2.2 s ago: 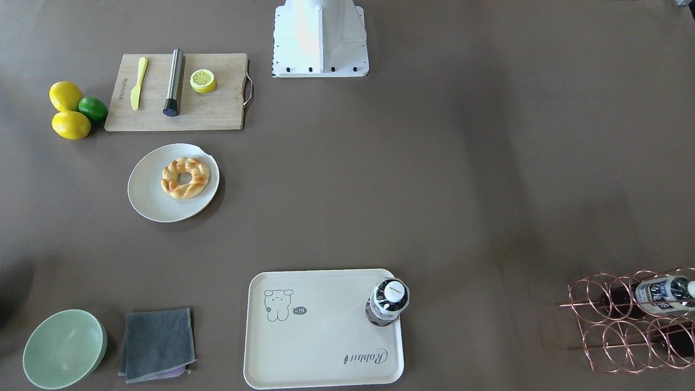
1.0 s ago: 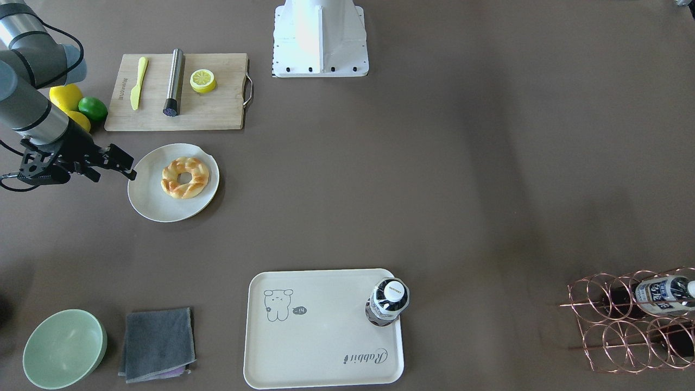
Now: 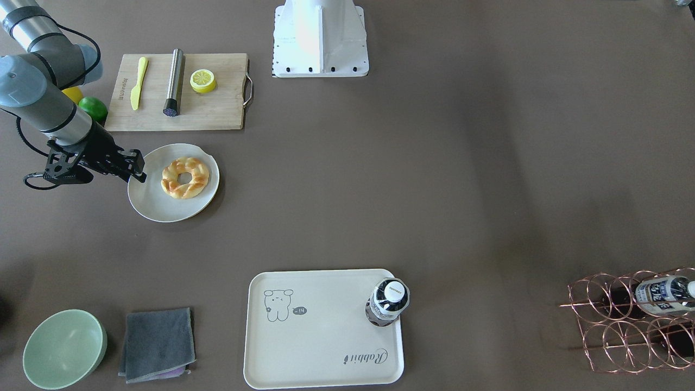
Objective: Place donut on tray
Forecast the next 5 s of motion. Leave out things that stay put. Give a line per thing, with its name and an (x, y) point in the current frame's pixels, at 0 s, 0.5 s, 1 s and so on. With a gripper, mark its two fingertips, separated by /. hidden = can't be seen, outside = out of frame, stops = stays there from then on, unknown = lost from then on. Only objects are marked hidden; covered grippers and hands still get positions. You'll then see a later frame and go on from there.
white round plate: (174, 182) (166, 182) (159, 182) (153, 189) (193, 231) (263, 297) (299, 330) (305, 332) stops
golden twisted donut: (185, 178) (178, 178) (172, 177) (167, 182) (207, 225) (276, 291) (313, 325) (319, 331) stops
black robot gripper: (143, 179)/(141, 174) (131, 177)/(129, 174) (118, 175)/(117, 174) (111, 180)/(111, 179) (152, 216)/(153, 214) (224, 271)/(227, 268) (265, 301)/(269, 297) (279, 307)/(283, 302) (224, 283)/(240, 281) (167, 257)/(195, 258) (110, 231)/(149, 236)

